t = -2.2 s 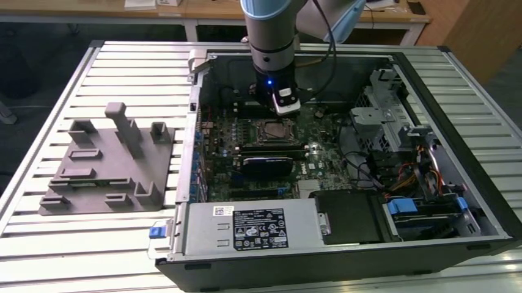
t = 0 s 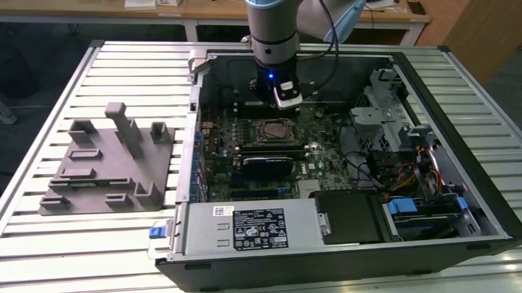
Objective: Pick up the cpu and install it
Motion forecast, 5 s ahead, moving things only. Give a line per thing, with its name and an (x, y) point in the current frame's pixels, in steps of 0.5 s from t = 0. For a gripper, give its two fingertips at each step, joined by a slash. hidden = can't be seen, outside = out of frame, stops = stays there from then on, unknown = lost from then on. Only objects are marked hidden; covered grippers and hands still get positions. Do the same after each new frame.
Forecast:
gripper: (280, 117)/(280, 117) (280, 120)/(279, 120) (279, 124)/(279, 124) (279, 128)/(279, 128) (279, 132)/(279, 132) (279, 133)/(279, 132) (279, 132)/(279, 132) (280, 128)/(279, 128) stops

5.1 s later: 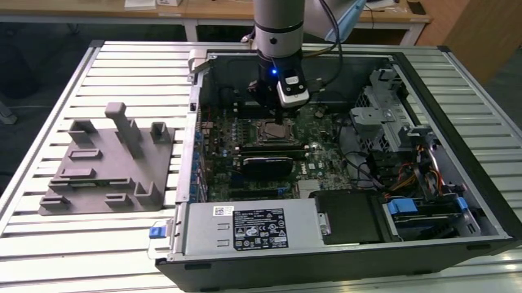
gripper: (280, 126)/(280, 126) (280, 125)/(280, 125) (280, 125)/(280, 124) (281, 127)/(280, 126) (281, 130)/(281, 130) (282, 133)/(282, 133) (282, 136)/(282, 136) (283, 138)/(282, 138) (282, 141)/(282, 141) (280, 142)/(279, 142) (277, 142)/(277, 142)

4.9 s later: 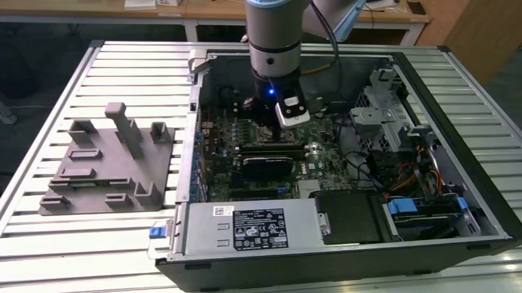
gripper: (278, 142)/(277, 142) (276, 143)/(276, 143) (273, 143)/(273, 143) (270, 144)/(270, 144) (268, 145)/(268, 145) (268, 145)/(268, 145) (266, 146)/(265, 146) stops

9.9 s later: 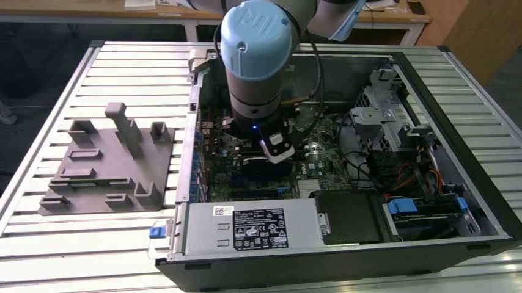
gripper: (256, 146)/(256, 146) (256, 146)/(256, 146) (256, 147)/(255, 147) (255, 147)/(255, 147) (255, 148)/(255, 148) (255, 147)/(255, 147) (255, 145)/(255, 145) (255, 142)/(255, 142) (256, 142)/(256, 142) (261, 143)/(261, 143) (267, 143)/(266, 143)

